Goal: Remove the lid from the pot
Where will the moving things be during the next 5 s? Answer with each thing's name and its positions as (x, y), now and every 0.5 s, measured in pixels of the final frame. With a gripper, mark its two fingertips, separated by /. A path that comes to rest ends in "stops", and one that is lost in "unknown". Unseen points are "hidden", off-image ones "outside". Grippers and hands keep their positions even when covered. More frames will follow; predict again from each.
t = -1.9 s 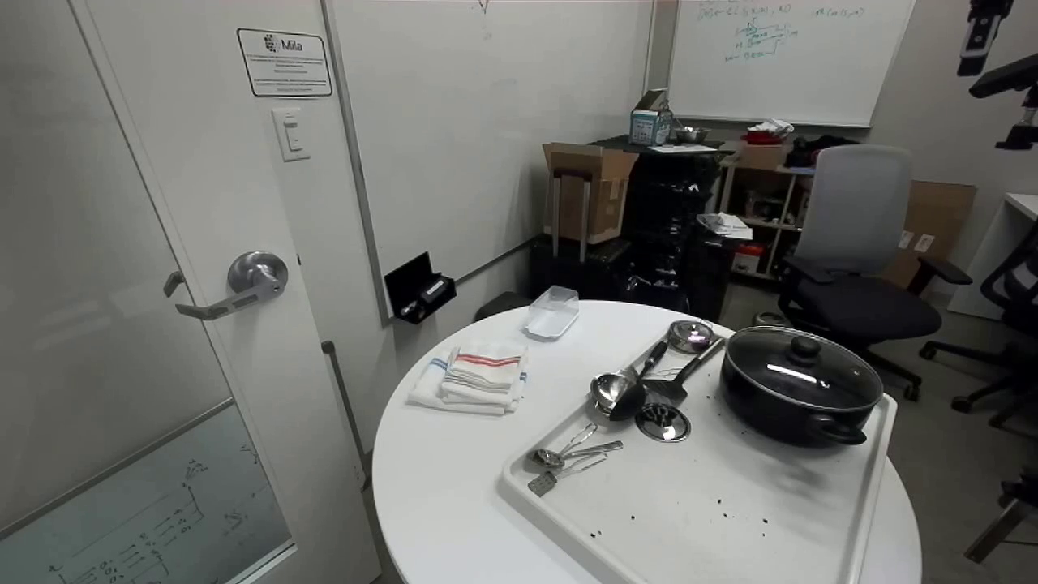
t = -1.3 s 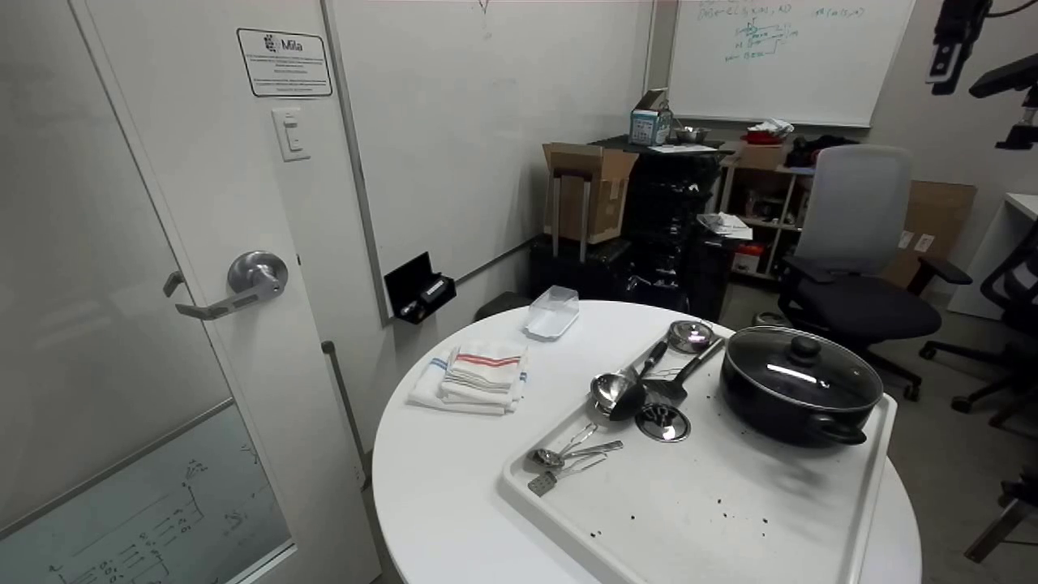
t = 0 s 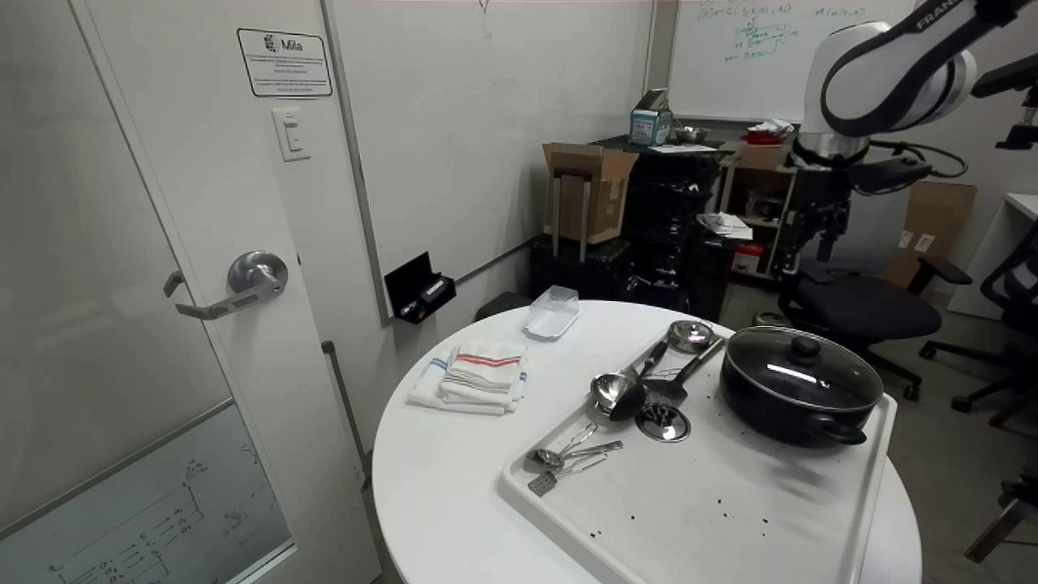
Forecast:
glass pot lid with black knob: (804, 367) (804, 367) (804, 367) (804, 367) (804, 367) (802, 364) (801, 363) (797, 359) (789, 352) (768, 354) (744, 373)
gripper: (823, 261)/(792, 273) (824, 296)/(792, 309) (824, 317)/(792, 332) (820, 331)/(788, 347) (821, 341)/(788, 356) (815, 348)/(794, 357) (813, 346)/(794, 354) (812, 342)/(793, 349) (800, 331)/(782, 339) (780, 331)/(765, 342) (752, 345)/(742, 361)

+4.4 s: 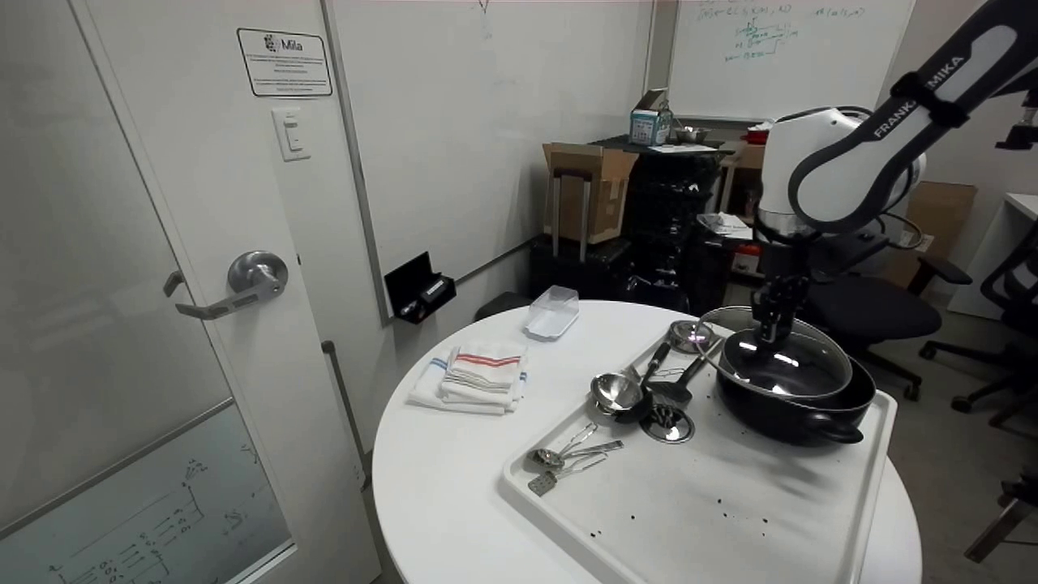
glass pot lid with black knob: (774, 350) (748, 369) (730, 393) (734, 445) (741, 474) (744, 480) (746, 486) (745, 490) (739, 492) (732, 493) (730, 493)
gripper: (784, 329)/(768, 339) (757, 341)/(746, 356) (736, 364)/(730, 384) (735, 411)/(736, 437) (741, 439)/(744, 467) (744, 447)/(748, 476) (745, 452)/(749, 481) (745, 453)/(749, 482) (747, 460)/(751, 488) (732, 460)/(734, 485) (730, 457)/(734, 492)

